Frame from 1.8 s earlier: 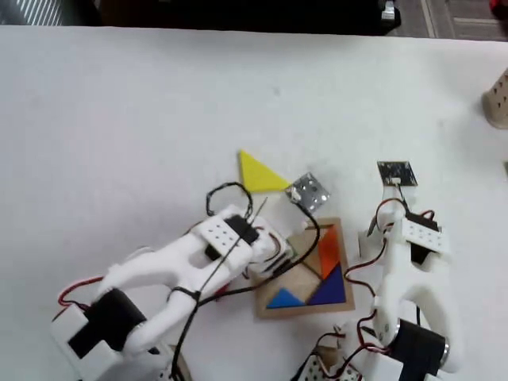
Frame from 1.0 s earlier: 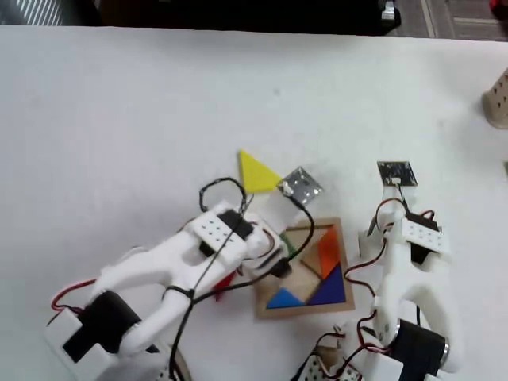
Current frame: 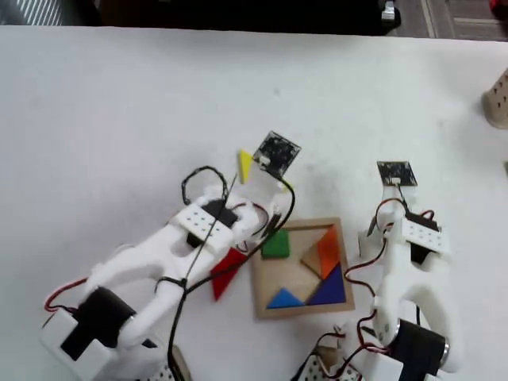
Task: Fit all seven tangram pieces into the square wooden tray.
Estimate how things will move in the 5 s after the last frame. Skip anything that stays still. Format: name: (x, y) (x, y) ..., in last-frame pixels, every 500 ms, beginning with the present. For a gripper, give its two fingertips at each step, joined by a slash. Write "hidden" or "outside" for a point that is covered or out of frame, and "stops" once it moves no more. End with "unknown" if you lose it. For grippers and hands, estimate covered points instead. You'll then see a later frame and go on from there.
green square: (275, 244) (279, 246) (283, 249) (286, 250) (286, 250) (287, 254) (289, 263) (290, 269) (290, 275) stops
left gripper: (264, 220)/(271, 228) (265, 232)/(273, 241) (267, 244)/(275, 253) (266, 244)/(273, 254) (262, 230)/(270, 239) (266, 240)/(273, 249) (270, 239)/(278, 248) (275, 247)/(282, 256) (278, 257)/(284, 265) (277, 266)/(284, 274) (277, 273)/(283, 282)

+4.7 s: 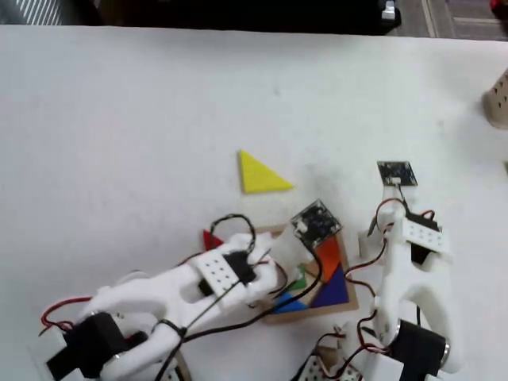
green square: (291, 277) (292, 274) (293, 271) (292, 270) (291, 270) (291, 270) (291, 270) (291, 270) (295, 276) (302, 286) (306, 286)
left gripper: (277, 269)/(283, 278) (278, 275)/(283, 285) (284, 284)/(289, 294) (278, 295)/(282, 305) (272, 296)/(276, 306) (282, 290)/(287, 300) (275, 269)/(282, 279) (270, 254)/(278, 264) (276, 265)/(283, 274) (285, 277)/(292, 286) (290, 274)/(296, 284)

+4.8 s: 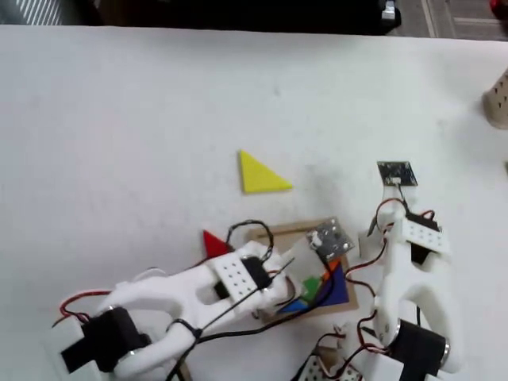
green square: (305, 287) (307, 286) (309, 287) (311, 292) (312, 298) stops
square wooden tray: (302, 270) (303, 270) (303, 271) (305, 274) (308, 279) stops
small blue triangle: (289, 305) (289, 305) (289, 305) (291, 309) (294, 314) stops
purple triangle: (333, 291) (333, 291) (333, 291) (336, 296) (340, 302) stops
orange parallelogram: (329, 253) (329, 253) (329, 253) (329, 253) hidden (334, 263) stops
small tan triangle: hidden (314, 264) (314, 264) (314, 264) hidden (320, 274) stops
left gripper: (287, 277)/(294, 287) (293, 270)/(299, 280) (291, 259)/(298, 268) (301, 276)/(307, 285) (295, 267)/(301, 277) (250, 210)/(259, 217) (186, 185)/(197, 189) (143, 200)/(154, 201) (132, 206)/(143, 206) (128, 212)/(139, 212) (123, 211)/(134, 212)

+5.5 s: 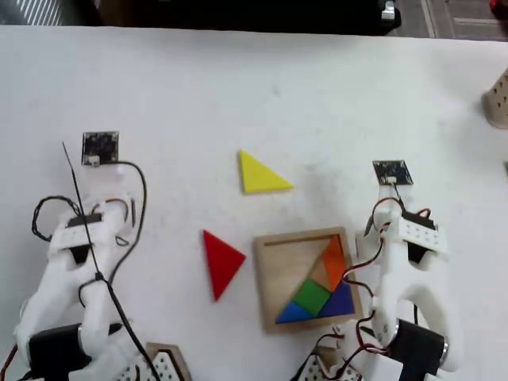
square wooden tray: (308, 279) (300, 281) (292, 283) stops
large yellow triangle: (259, 176) (259, 176) (259, 176) (258, 176) (256, 179) (254, 189) stops
purple triangle: (340, 302) (335, 300) (330, 297) (330, 297) (330, 297) hidden hidden (330, 297) stops
orange parallelogram: (334, 263) (325, 262) (317, 260) (317, 260) (317, 260) hidden hidden (317, 260) stops
small tan triangle: (320, 274) (313, 273) (306, 273) stops
left gripper: (119, 210)/(130, 211) (119, 209)/(130, 210) (118, 207)/(129, 208) (118, 192)/(129, 193) (118, 183)/(129, 183) (118, 183)/(129, 183) (138, 193)/(149, 195) (163, 206)/(174, 210) (177, 221)/(197, 229) (189, 237)/(220, 250) (196, 243)/(234, 259)
right gripper: (379, 233)/(368, 233) (329, 211)/(318, 213) (279, 189)/(268, 194) (267, 177)/(256, 182) (259, 175)/(248, 180) (256, 189)/(246, 193) (266, 190)/(256, 194) (280, 188)/(270, 192) stops

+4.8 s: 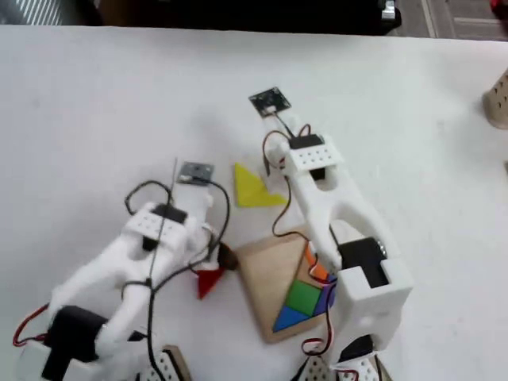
large red triangle: (212, 264) (209, 259) (207, 254) (205, 251) (204, 250) (201, 251) (201, 252) (200, 251) (197, 250) (192, 248) (187, 246)
left gripper: (195, 246)/(233, 263) (198, 237)/(236, 253) (200, 228)/(239, 243) (200, 226)/(236, 240) (195, 232)/(226, 250) (193, 233)/(224, 257) (191, 236)/(220, 263) (190, 237)/(219, 264) (191, 234)/(220, 260) (190, 232)/(215, 255) (189, 231)/(211, 250)

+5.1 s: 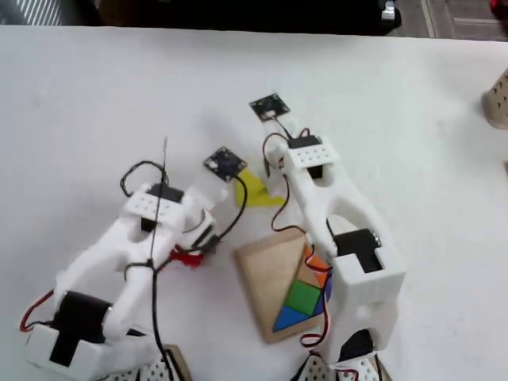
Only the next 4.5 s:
large red triangle: (186, 246) (168, 249) (156, 251) (151, 251) (148, 249) (149, 246) (150, 243) (154, 237) (158, 231) (161, 226)
left gripper: (189, 230)/(210, 249) (177, 231)/(197, 251) (165, 234)/(182, 256) (156, 240)/(165, 267) (151, 242)/(156, 272) (151, 239)/(161, 269) (151, 235)/(162, 266) (149, 229)/(161, 263) (148, 222)/(159, 259) (147, 217)/(158, 256)

